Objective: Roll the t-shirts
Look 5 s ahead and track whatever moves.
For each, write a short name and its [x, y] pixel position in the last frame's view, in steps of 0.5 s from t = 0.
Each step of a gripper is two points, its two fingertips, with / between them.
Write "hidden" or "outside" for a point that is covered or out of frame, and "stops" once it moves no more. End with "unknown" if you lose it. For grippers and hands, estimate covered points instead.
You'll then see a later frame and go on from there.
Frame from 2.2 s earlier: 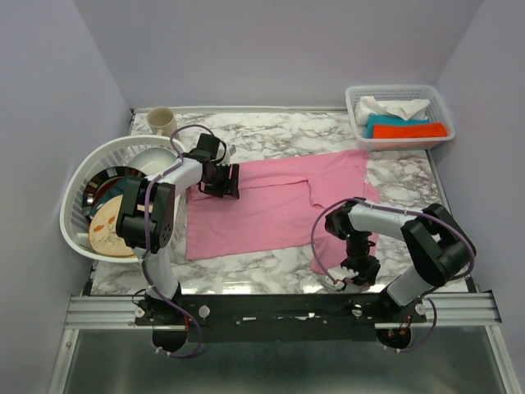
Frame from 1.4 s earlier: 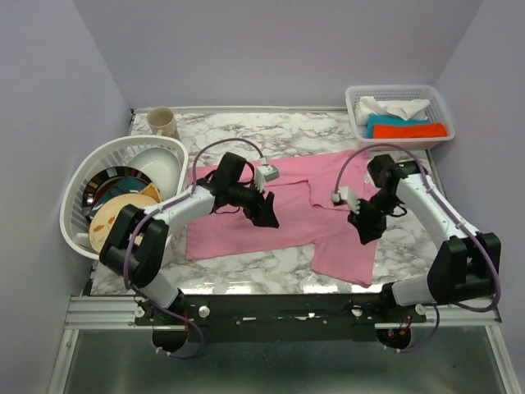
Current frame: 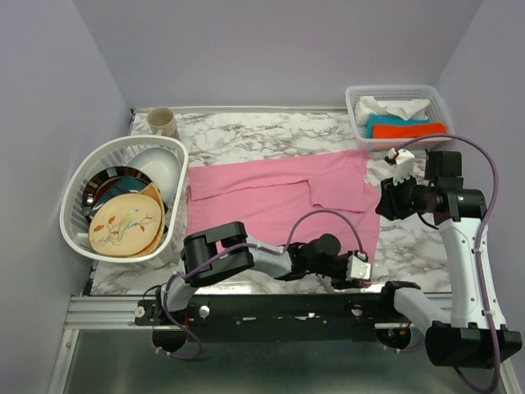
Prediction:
robot's left gripper: [364, 271]/[363, 286] [364, 275]/[363, 285] [357, 271]/[357, 271] [369, 253]/[369, 253] [369, 253]/[369, 253] [368, 249]/[368, 249] [368, 244]/[368, 244] [367, 241]/[367, 241] [367, 240]/[367, 240] [366, 241]/[366, 241] [324, 215]/[329, 228]
robot's right gripper: [377, 210]/[384, 206] [376, 210]/[383, 206] [374, 235]/[380, 227] [367, 254]/[371, 244] [368, 254]/[372, 243] [371, 237]/[373, 225] [370, 243]/[372, 230] [370, 246]/[371, 234] [369, 251]/[369, 242] [370, 247]/[370, 247] [370, 246]/[370, 246]

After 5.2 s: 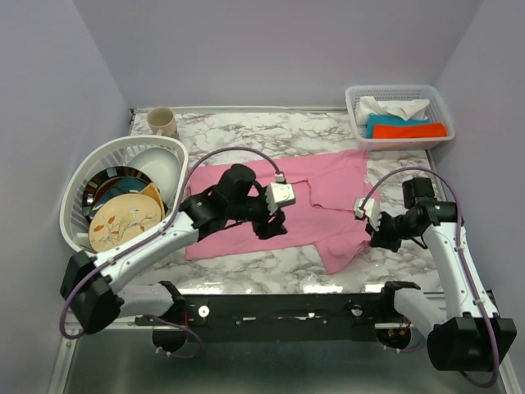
pink t-shirt: [286, 207] [286, 207] [286, 207] [286, 207] [286, 206] [286, 199] [287, 191] [288, 187] stops
robot's left gripper: [283, 215]/[287, 231] [207, 259]/[205, 271] [194, 255]/[192, 263] [192, 258]/[191, 263] [192, 257]/[192, 257] [196, 230]/[196, 230] [192, 216]/[192, 216] [191, 198]/[191, 198] stops
robot's right gripper: [370, 244]/[370, 244] [370, 245]/[370, 245] [370, 245]/[370, 245] [370, 246]/[370, 246] [376, 237]/[376, 237] [383, 201]/[383, 201] [383, 175]/[383, 175] [379, 154]/[379, 154] [371, 146]/[371, 146] [368, 153]/[368, 153] [364, 154]/[365, 153]

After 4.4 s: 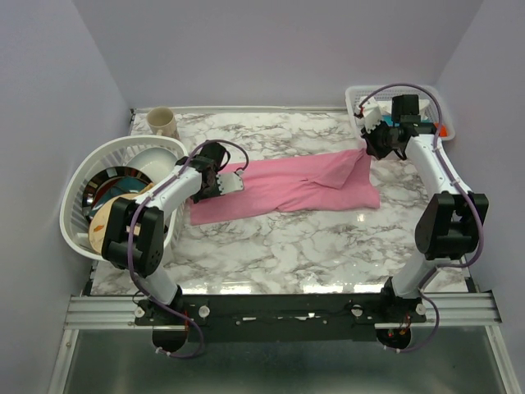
pink t-shirt: [287, 185] [287, 185] [287, 185] [287, 185] [288, 187] [294, 195] [300, 203] stops
robot's left gripper: [193, 195]/[193, 195] [193, 195]/[193, 195] [196, 189]/[198, 193] [202, 215]/[202, 215] [202, 221]/[202, 221] [199, 224]/[199, 224] [202, 223]/[204, 228] [207, 214]/[210, 218] [205, 214]/[208, 219] stops
robot's right gripper: [368, 152]/[368, 152] [367, 154]/[367, 154] [364, 164]/[369, 158] [370, 199]/[374, 193] [375, 207]/[378, 203] [389, 214]/[390, 211] [399, 189]/[404, 184] [373, 194]/[374, 193] [359, 204]/[359, 204] [342, 191]/[343, 190] [330, 162]/[333, 157]

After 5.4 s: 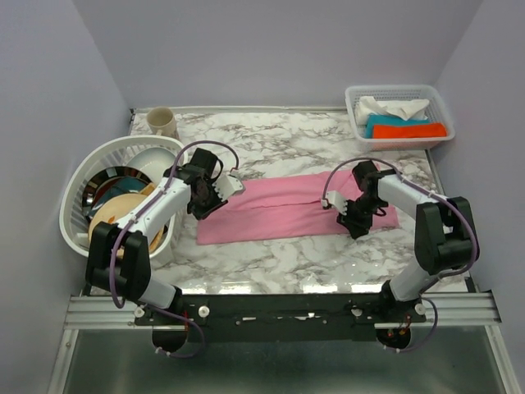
robot's left gripper: [202, 212]/[205, 217] [202, 212]/[205, 217] [201, 212]/[205, 218] [202, 213]/[205, 219] [202, 213]/[205, 219] [202, 213]/[205, 219] [202, 220]/[204, 225] [201, 231]/[203, 234] [197, 235]/[198, 238] [210, 219]/[212, 223] [221, 238]/[222, 241]
robot's right gripper: [353, 236]/[354, 230] [347, 207]/[349, 200] [350, 208]/[351, 201] [351, 206]/[351, 205] [348, 182]/[348, 182] [325, 183]/[326, 177] [336, 175]/[337, 170] [350, 185]/[351, 182] [344, 172]/[344, 169] [343, 168]/[344, 164] [344, 165]/[344, 161]

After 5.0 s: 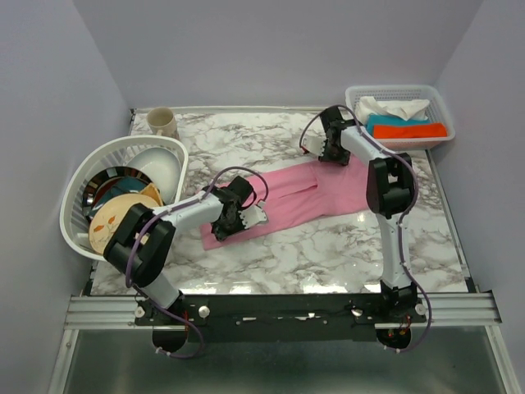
pink t-shirt: [295, 196] [280, 208] [274, 212] [275, 212] [275, 212] [275, 213] [275, 215] [272, 219] [270, 219] [270, 209] [272, 204]
robot's left gripper: [221, 239]/[222, 241] [221, 260]/[221, 261] [238, 255]/[239, 258] [234, 255]/[234, 255] [239, 259]/[239, 259] [241, 260]/[241, 260] [241, 260]/[241, 260] [246, 264]/[246, 264] [262, 265]/[262, 265] [290, 252]/[291, 254] [266, 258]/[266, 258]
robot's right gripper: [343, 164]/[343, 160] [308, 163]/[308, 159] [311, 150]/[311, 144] [330, 166]/[330, 166] [323, 164]/[323, 164] [320, 168]/[320, 168] [316, 160]/[316, 160] [324, 160]/[324, 160] [309, 144]/[309, 144] [294, 127]/[294, 127] [323, 133]/[323, 133]

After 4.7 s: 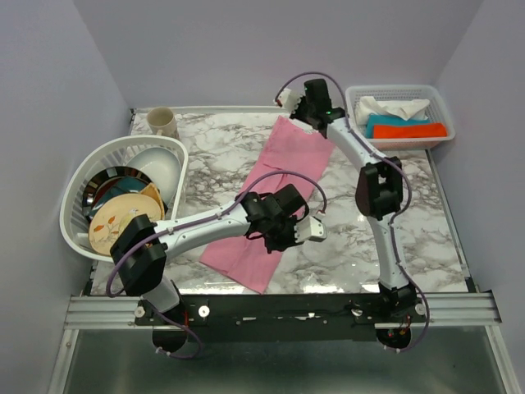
pink t-shirt: [271, 204] [273, 203] [275, 200] [277, 197] stops
robot's left gripper: [283, 250]/[283, 250] [265, 261]/[265, 261] [275, 261]/[275, 261] [299, 256]/[299, 256] [297, 227]/[300, 235] [229, 215]/[246, 217] [223, 264]/[236, 261] [239, 268]/[241, 267] [243, 270]/[243, 270] stops
robot's right gripper: [306, 113]/[306, 113] [324, 156]/[324, 156] [321, 148]/[321, 148] [303, 130]/[303, 130] [308, 119]/[313, 108] [314, 162]/[331, 154] [312, 258]/[324, 267] [308, 270]/[322, 279] [304, 276]/[317, 285] [300, 274]/[310, 281] [300, 276]/[308, 281]

